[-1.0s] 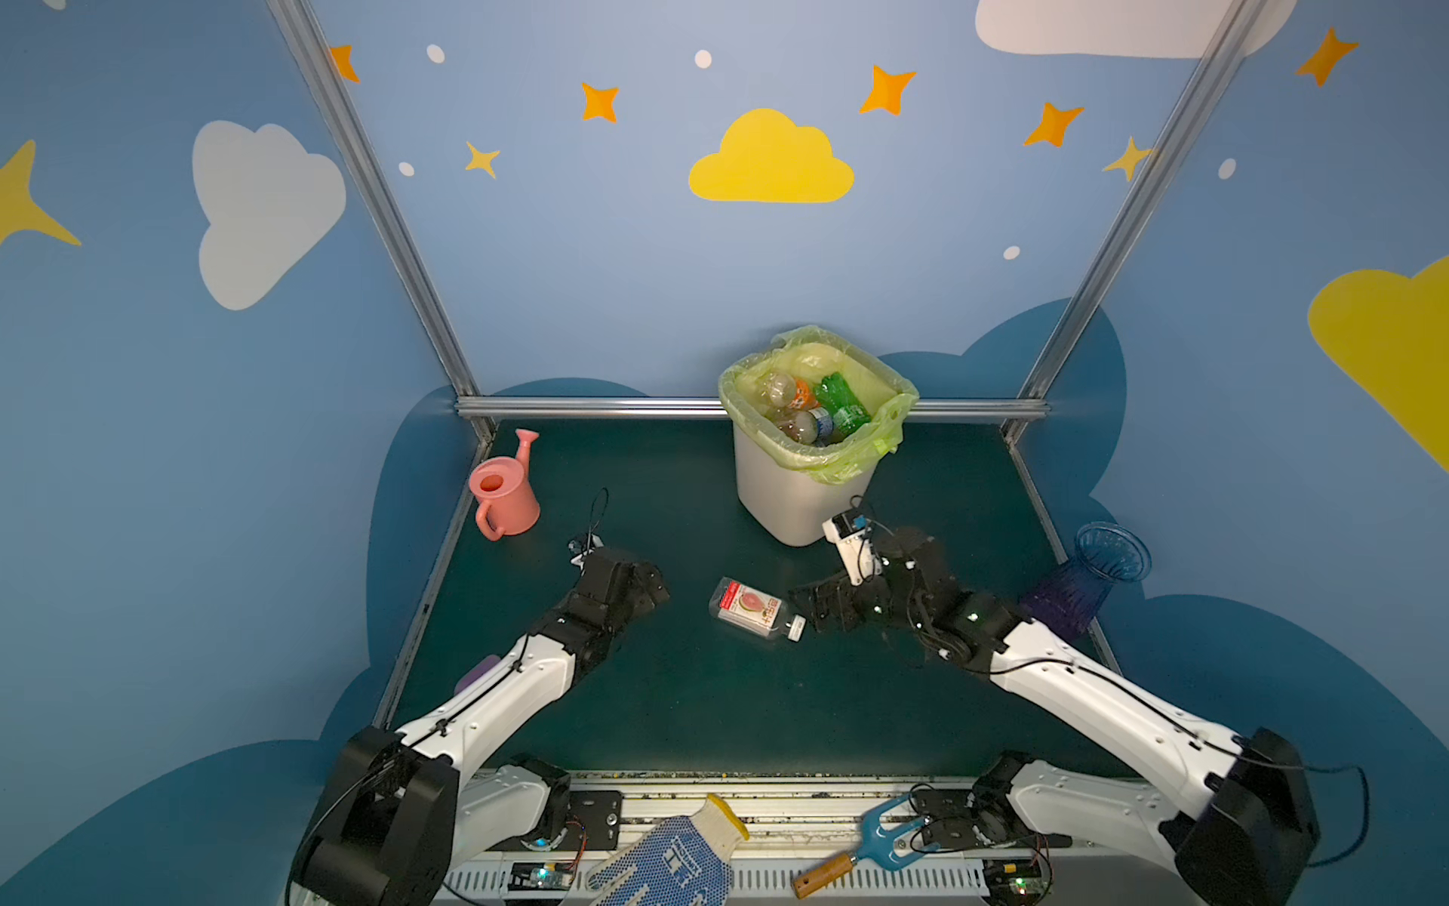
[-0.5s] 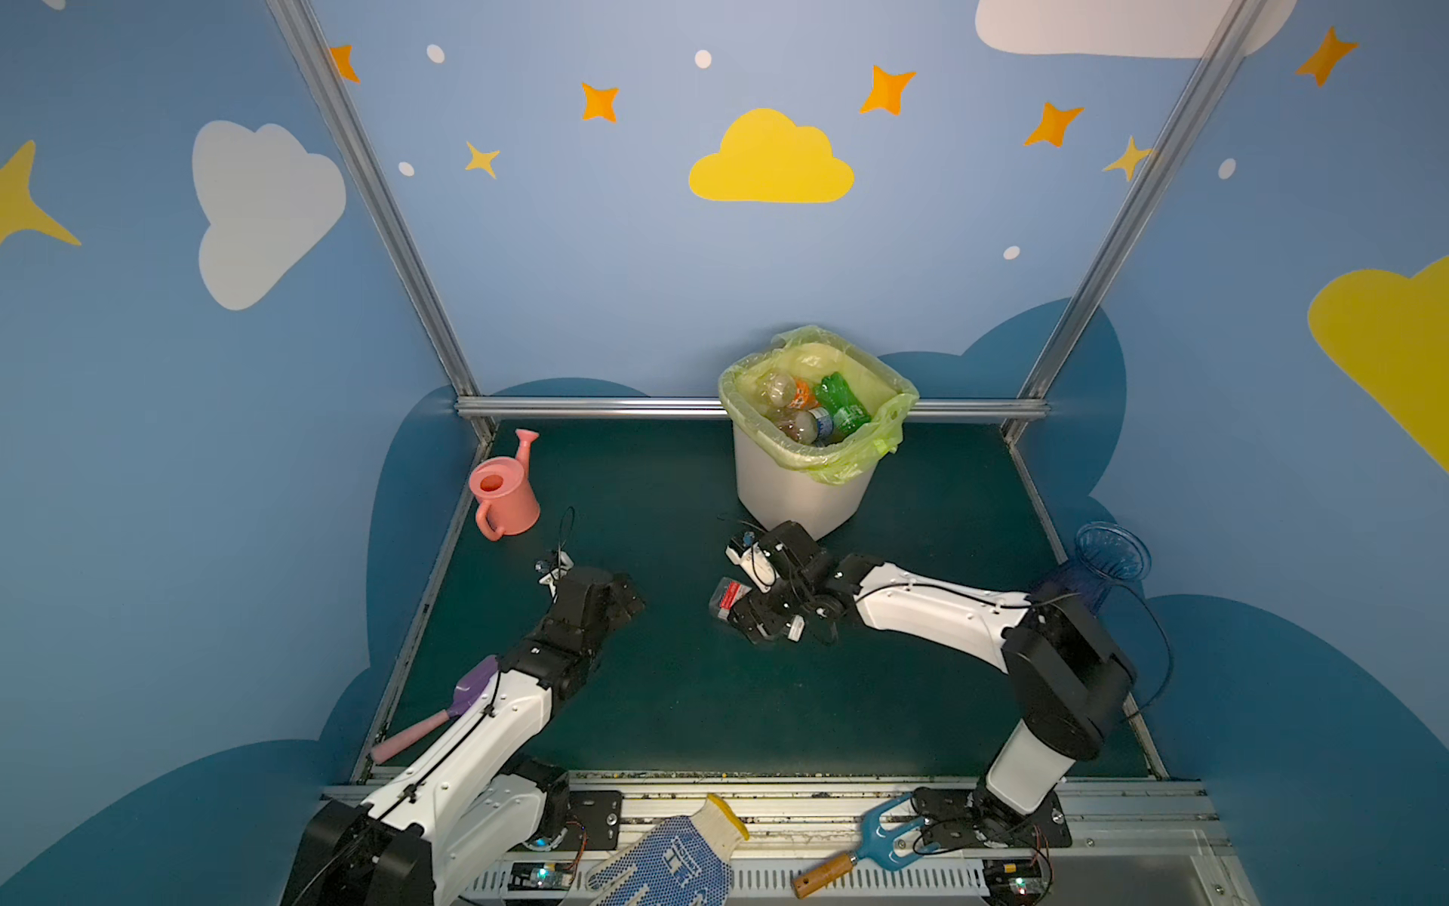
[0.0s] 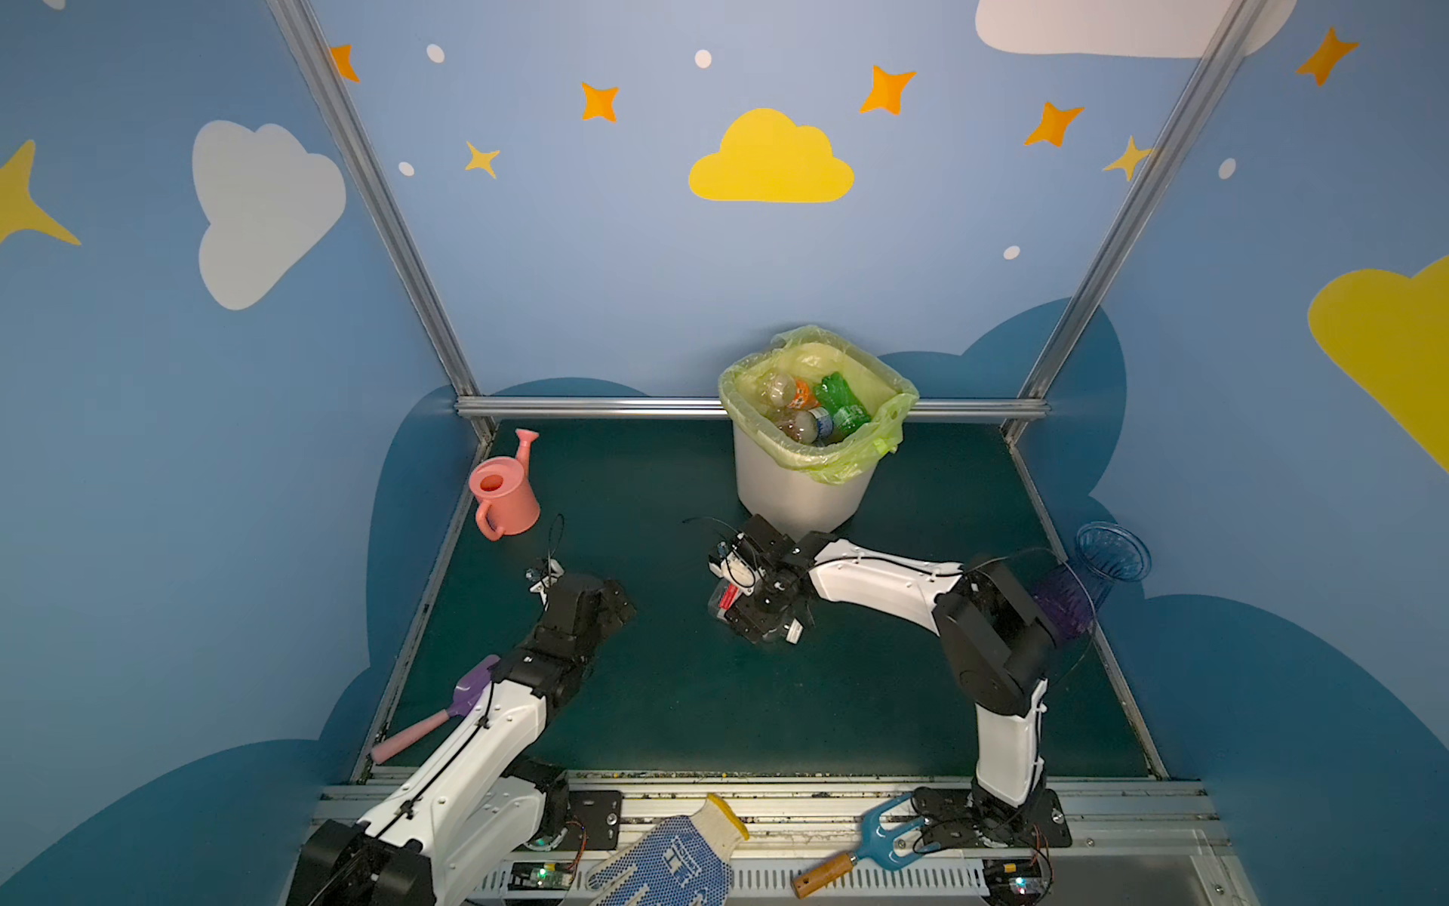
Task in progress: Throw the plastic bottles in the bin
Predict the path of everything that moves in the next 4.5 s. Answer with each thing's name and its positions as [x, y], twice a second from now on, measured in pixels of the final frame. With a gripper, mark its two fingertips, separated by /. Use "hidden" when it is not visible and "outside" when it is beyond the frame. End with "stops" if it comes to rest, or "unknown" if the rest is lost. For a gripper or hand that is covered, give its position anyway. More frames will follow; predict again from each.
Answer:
clear bottle with red label: [754, 612] [754, 616] [768, 444] [878, 290] [829, 379] [820, 396] stops
left gripper: [620, 591]/[632, 614] [616, 593]/[629, 616] [616, 593]/[629, 616] [623, 587]/[634, 609] [621, 581]/[634, 606] [613, 582]/[625, 605] [600, 559]/[614, 585] stops
right gripper: [745, 630]/[761, 598] [745, 630]/[763, 602] [761, 482]/[795, 448] [849, 317]/[899, 315] [919, 372]/[918, 317] [931, 528]/[927, 486] [932, 591]/[936, 559] [922, 584]/[922, 555] stops

